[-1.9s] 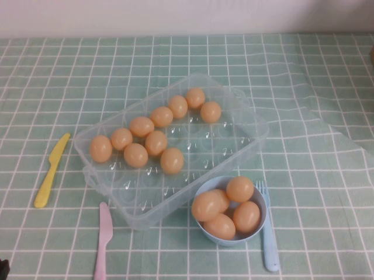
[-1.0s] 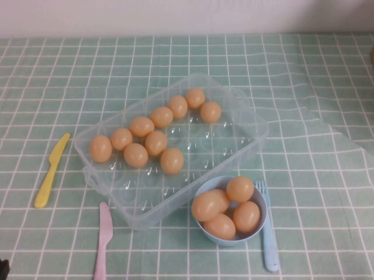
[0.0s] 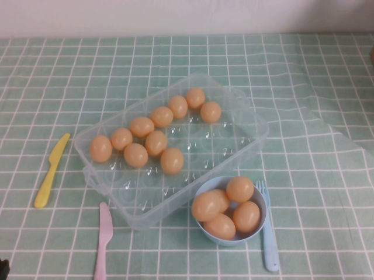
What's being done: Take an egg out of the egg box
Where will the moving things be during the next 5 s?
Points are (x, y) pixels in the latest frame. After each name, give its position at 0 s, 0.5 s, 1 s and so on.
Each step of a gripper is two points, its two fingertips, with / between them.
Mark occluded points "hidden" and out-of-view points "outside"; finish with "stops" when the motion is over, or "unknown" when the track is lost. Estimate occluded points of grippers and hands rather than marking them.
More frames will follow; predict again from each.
robot's right gripper: outside outside outside (313, 184)/(313, 184) (247, 156)/(247, 156) (206, 121)/(228, 121) (192, 105)/(218, 110) (195, 105)/(221, 109) (198, 111)/(222, 114) (198, 110)/(221, 113) (202, 110)/(220, 111)

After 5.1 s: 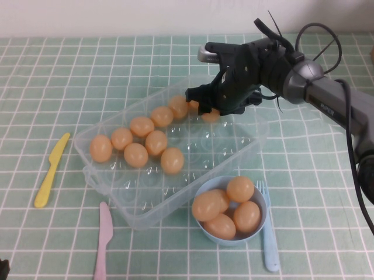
brown egg: (210, 112) (213, 109) (221, 113) (248, 175) (243, 206) (234, 215) (229, 214) (231, 208) stops
robot's right gripper: (203, 109)/(220, 111) (205, 104)/(223, 105) (204, 107)/(224, 104) (245, 187)/(268, 180) (235, 216)/(253, 203) (235, 227)/(244, 207) (227, 225)/(238, 207) (231, 216)/(248, 204) (229, 210)/(246, 198) stops

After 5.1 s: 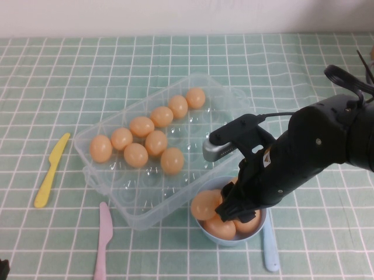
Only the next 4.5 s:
brown egg: (231, 206) (236, 215) (240, 222) stops
robot's right gripper: (228, 212)/(246, 199) (228, 215)/(249, 200) (229, 216)/(250, 201) (252, 206)/(261, 200) (291, 233)/(291, 233) (307, 226)/(307, 226) (366, 196)/(366, 196) outside outside outside

